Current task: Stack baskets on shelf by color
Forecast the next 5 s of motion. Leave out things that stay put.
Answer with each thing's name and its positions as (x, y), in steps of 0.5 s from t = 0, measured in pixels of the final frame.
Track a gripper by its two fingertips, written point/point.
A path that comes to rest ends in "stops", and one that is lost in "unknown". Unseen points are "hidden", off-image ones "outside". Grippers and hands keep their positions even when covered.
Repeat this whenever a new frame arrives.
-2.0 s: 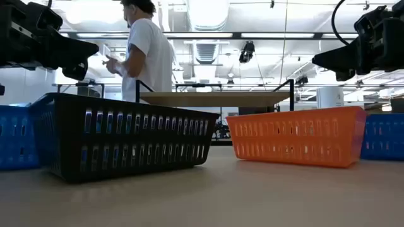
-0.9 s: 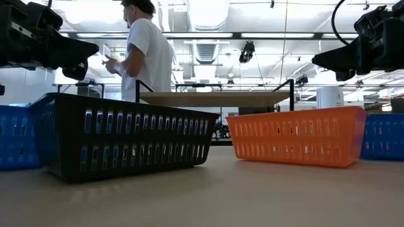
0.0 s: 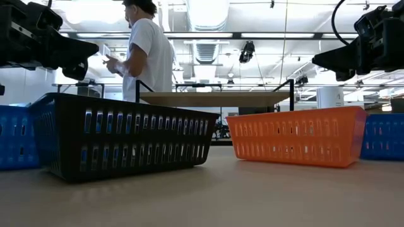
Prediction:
robot's right gripper: (309, 89)/(308, 90) (309, 89)/(308, 90) (309, 89)/(308, 90) (308, 84)/(307, 87) (308, 66)/(307, 68) (309, 61)/(308, 64) (299, 65)/(298, 69) (291, 87)/(291, 89) (298, 100)/(292, 107) (326, 109)/(302, 116) (347, 168)/(317, 162)

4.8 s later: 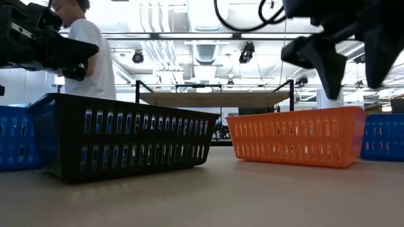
orange plastic basket: (297, 136) (292, 116) (283, 92) (260, 50) (263, 79) (263, 85) stops
robot's right gripper: (348, 139)/(318, 140) (318, 171)/(305, 165) (280, 78)/(280, 78) (258, 63)/(258, 63) (263, 90)/(263, 90) (267, 96)/(267, 96) (270, 88)/(270, 87) (272, 61)/(271, 65) (283, 61)/(280, 69) (283, 66)/(281, 72) (290, 82)/(287, 87)

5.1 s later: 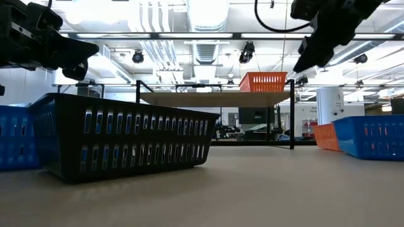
black plastic basket: (121, 137) (121, 137) (121, 137) (107, 137) (83, 139) (81, 139) (150, 132) (172, 137) (172, 137) (175, 138) (184, 122)
robot's right gripper: (287, 86)/(283, 90) (299, 102)/(297, 105) (230, 111)/(222, 114) (110, 128)/(118, 127) outside/(23, 100) outside/(32, 133) (61, 139)/(96, 145) (108, 88)/(130, 97) (95, 129)/(118, 134) (92, 145)/(114, 147) (151, 165)/(155, 164)

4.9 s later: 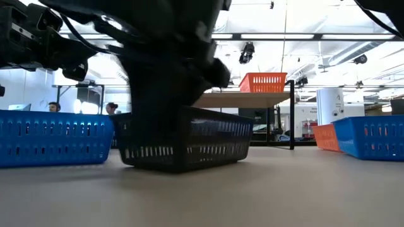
black plastic basket: (182, 139) (192, 57) (202, 25) (213, 60) (220, 77) (221, 83) stops
robot's left gripper: (95, 54)/(95, 54) (95, 54)/(95, 54) (95, 54)/(95, 54) (95, 54)/(95, 54) (95, 54)/(95, 54) (95, 54)/(95, 54) (95, 54)/(95, 54) (95, 54)/(95, 54) (96, 55)/(96, 55) outside outside
robot's right gripper: (132, 165)/(140, 163) (195, 94)/(195, 94) (210, 25)/(210, 25) (215, 74)/(215, 74) (225, 84)/(225, 84) (223, 88)/(222, 87) (210, 50)/(210, 52) (183, 73)/(182, 75) (181, 106)/(183, 108) (192, 118)/(194, 118) (206, 132)/(208, 132)

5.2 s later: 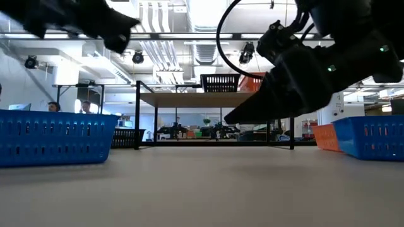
blue plastic basket: (47, 138) (47, 138) (47, 138) (90, 109) (158, 38) (167, 74) (171, 84) stops
robot's left gripper: (137, 20)/(137, 20) (93, 60)/(75, 55) outside (21, 129)/(20, 129) (155, 25)/(155, 25) (175, 66)/(175, 66) (179, 86)/(179, 86) (179, 82)/(179, 82) (176, 68)/(175, 68) (169, 32)/(167, 28) outside
robot's right gripper: (212, 138)/(213, 137) (215, 140)/(216, 139) (213, 135)/(214, 134) (217, 138)/(218, 137) (227, 165)/(228, 163) (222, 179)/(223, 177) (222, 159)/(223, 157) (222, 159)/(223, 157) (221, 150)/(222, 149) (234, 79)/(234, 82) (373, 50)/(366, 59)

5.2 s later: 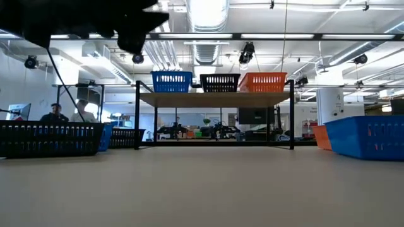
orange plastic basket: (347, 137) (347, 137) (347, 137) (347, 137) (311, 76) (265, 1) (254, 43) (261, 62) (258, 64) (260, 67) (262, 69)
blue plastic basket: (374, 138) (374, 138) (374, 138) (374, 138) (366, 138) (355, 137) stops
robot's left gripper: (165, 16)/(155, 3) (166, 68)/(154, 58) (163, 76)/(150, 67) (163, 76)/(150, 67) (163, 75)/(150, 66) (166, 66)/(153, 56) (172, 27)/(160, 11) (173, 22)/(160, 7) stops
robot's right gripper: outside outside outside outside outside outside (258, 47)/(258, 46) (262, 67)/(262, 67) (256, 66)/(256, 66) (259, 71)/(259, 70) (261, 74)/(260, 73)

